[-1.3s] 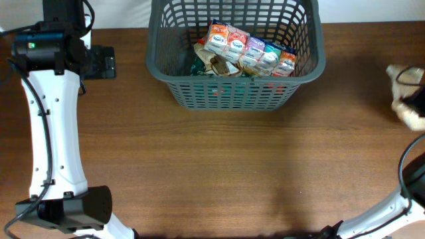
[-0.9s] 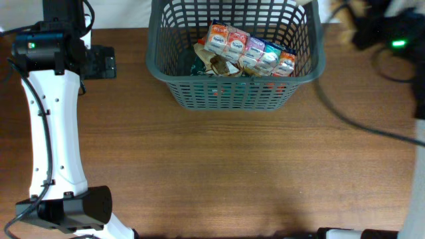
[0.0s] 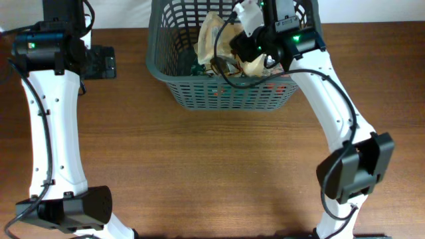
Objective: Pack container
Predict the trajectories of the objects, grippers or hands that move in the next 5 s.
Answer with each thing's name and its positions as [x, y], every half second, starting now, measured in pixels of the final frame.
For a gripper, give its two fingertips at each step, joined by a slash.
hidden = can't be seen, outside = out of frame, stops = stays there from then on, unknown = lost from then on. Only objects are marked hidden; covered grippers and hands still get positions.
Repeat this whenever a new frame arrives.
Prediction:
beige pouch: [232, 46] [232, 61] [232, 75] stops
left gripper: outside outside outside outside outside outside outside outside outside [74, 148]/[122, 137] [86, 152]/[129, 142]
right gripper: [230, 45]/[235, 35] outside outside outside outside [323, 118]/[371, 111] [305, 146]/[346, 143] [299, 151]/[337, 148] stops

